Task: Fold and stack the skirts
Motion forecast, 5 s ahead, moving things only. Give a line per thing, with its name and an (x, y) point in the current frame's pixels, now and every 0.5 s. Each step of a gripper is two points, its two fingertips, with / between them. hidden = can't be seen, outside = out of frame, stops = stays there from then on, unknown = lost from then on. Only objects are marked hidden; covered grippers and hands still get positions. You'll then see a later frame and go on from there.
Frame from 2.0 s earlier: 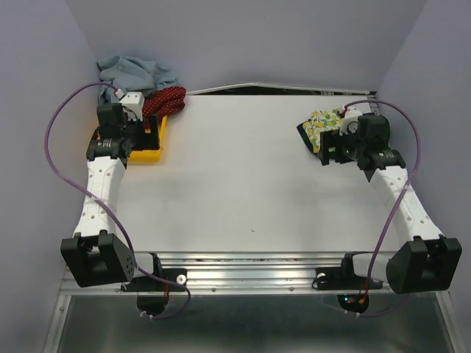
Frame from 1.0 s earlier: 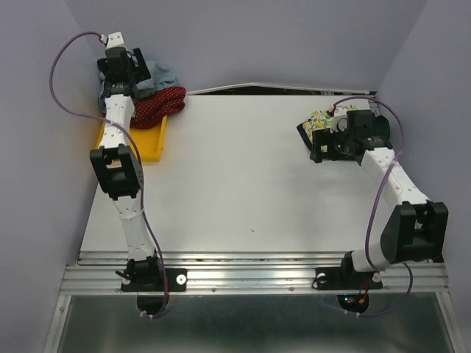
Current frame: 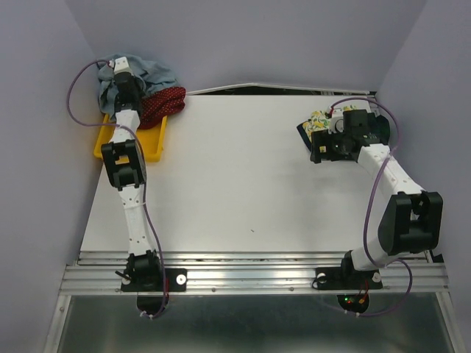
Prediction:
blue denim skirt: (135, 81) (131, 63) (138, 59) (202, 121) (235, 166) (233, 160) (233, 160) (233, 155) (233, 154) (232, 155) (228, 152)
robot's left gripper: (133, 88)/(133, 88) (105, 28)/(105, 28) outside (204, 107)/(204, 107) (223, 141)/(224, 141) (195, 131)/(211, 139) (199, 178)/(208, 192) (210, 178)/(212, 180) (178, 143)/(184, 145) (202, 157)/(214, 172) (219, 161)/(228, 178)
robot's right gripper: (312, 158)/(334, 154) (313, 154)/(336, 150) (314, 150)/(337, 145) (312, 151)/(334, 144) (300, 171)/(316, 167) (266, 199)/(279, 186) (262, 201)/(272, 189) (272, 188)/(272, 188) (287, 174)/(287, 174) (283, 180)/(283, 180) (279, 170)/(280, 170)

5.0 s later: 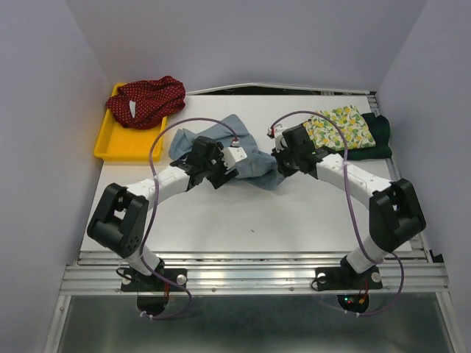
blue denim skirt: (228, 152) (225, 151) (223, 151) (224, 151) (229, 140) (226, 141) (226, 141) (225, 141) (224, 140) (240, 140) (247, 150)
robot's left gripper: (217, 161)/(227, 178) (230, 158)/(237, 177) (240, 161)/(248, 180) (242, 158)/(242, 158) (238, 90)/(238, 90) (212, 110)/(212, 110) (215, 111)/(215, 111) (214, 111)/(214, 111) (212, 111)/(212, 111) (198, 93)/(198, 93) (198, 158)/(198, 158)
robot's right gripper: (280, 170)/(280, 170) (278, 168)/(278, 168) (272, 169)/(272, 169) (272, 167)/(274, 166) (271, 157)/(289, 155) (266, 180)/(282, 176) (254, 168)/(266, 152) (254, 164)/(256, 157) (249, 149)/(250, 148) (294, 101)/(295, 100) (288, 154)/(288, 154)

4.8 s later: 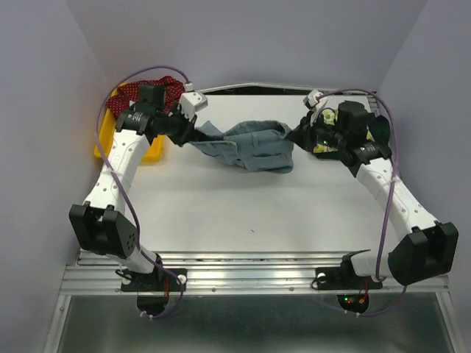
blue denim skirt: (247, 146) (248, 157) (250, 168) (250, 171) (251, 169) (249, 172) (244, 178) (245, 188) (243, 194) (240, 195) (237, 193)
robot's left gripper: (195, 137)/(195, 137) (205, 172)/(213, 183) (201, 176)/(204, 199) (221, 180)/(217, 204) (230, 193)/(229, 195) (206, 132)/(207, 134) (188, 139)/(190, 141) (195, 130)/(197, 134) (175, 121)/(191, 125) (193, 162)/(200, 165) (202, 174)/(206, 176)
robot's right gripper: (290, 133)/(290, 133) (293, 178)/(293, 178) (296, 191)/(297, 190) (297, 194)/(298, 193) (298, 195)/(298, 194) (303, 144)/(304, 143) (316, 138)/(317, 137) (304, 132)/(306, 131) (303, 131)/(316, 130) (278, 175)/(283, 172) (277, 184)/(280, 182)

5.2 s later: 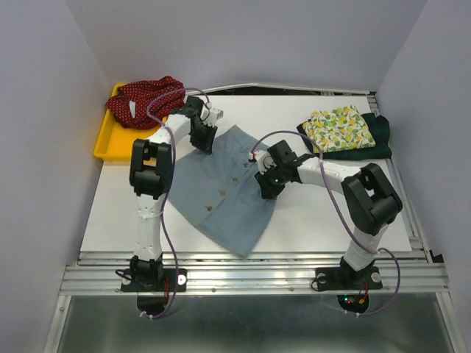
blue denim skirt: (226, 190) (221, 184) (216, 178) (226, 170) (241, 160) (238, 158) (236, 154) stops
robot's left gripper: (208, 151)/(212, 153) (205, 136)/(215, 141) (212, 168)/(220, 174) (221, 160)/(228, 164) (222, 159)/(231, 166) (238, 186)/(245, 198) (214, 174)/(221, 182) (215, 167)/(222, 180) (217, 182)/(223, 196) (215, 183)/(221, 196) (214, 189)/(214, 189)
robot's right gripper: (262, 198)/(265, 196) (266, 169)/(271, 166) (272, 182)/(275, 181) (262, 209)/(264, 208) (272, 189)/(278, 185) (292, 179)/(299, 173) (282, 183)/(288, 178) (280, 182)/(286, 175) (285, 182)/(290, 173) (288, 186)/(290, 181) (291, 180)/(291, 180)

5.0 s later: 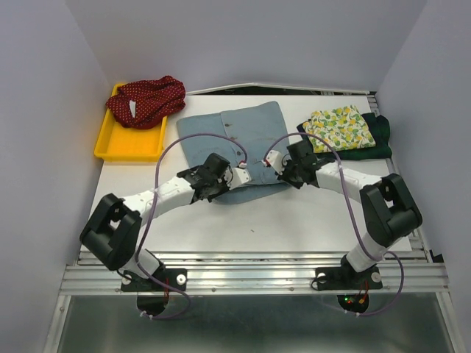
blue denim skirt: (235, 151) (236, 160) (236, 163) (237, 163) (235, 168) (224, 174) (223, 175) (225, 174) (229, 173) (233, 171) (233, 171)
robot's left gripper: (214, 189)/(214, 189) (209, 202)/(209, 202) (222, 203)/(222, 220) (211, 179)/(214, 185) (218, 208)/(219, 215) (253, 224)/(253, 234) (212, 169)/(217, 176) (186, 187)/(188, 191) (207, 194)/(211, 202) (189, 196)/(192, 211) (182, 211)/(183, 225)
robot's right gripper: (291, 180)/(291, 180) (295, 189)/(295, 189) (293, 193)/(293, 193) (287, 186)/(292, 176) (277, 186)/(282, 181) (265, 164)/(270, 159) (260, 168)/(265, 163) (260, 201)/(264, 196) (276, 186)/(280, 178) (290, 202)/(292, 190) (287, 213)/(287, 201)

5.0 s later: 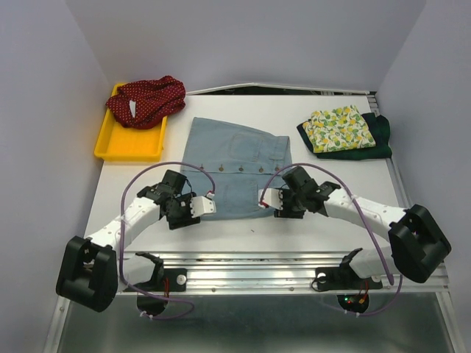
blue denim skirt: (233, 171) (233, 171) (234, 165) (229, 181) (229, 181) (231, 189) (232, 197) (232, 197) (232, 197) (231, 194) (232, 191)
robot's left gripper: (182, 211)/(183, 225) (183, 212)/(183, 213) (175, 195)/(175, 195) (168, 198)/(168, 198) (170, 189)/(170, 189) (182, 211)/(184, 234) (193, 190)/(198, 202) (173, 180)/(183, 186) (181, 189)/(182, 190) (180, 164)/(180, 164) (179, 170)/(186, 174)
robot's right gripper: (287, 213)/(287, 201) (287, 207)/(287, 207) (284, 206)/(284, 206) (287, 215)/(287, 215) (287, 211)/(287, 211) (291, 214)/(291, 214) (297, 224)/(297, 224) stops

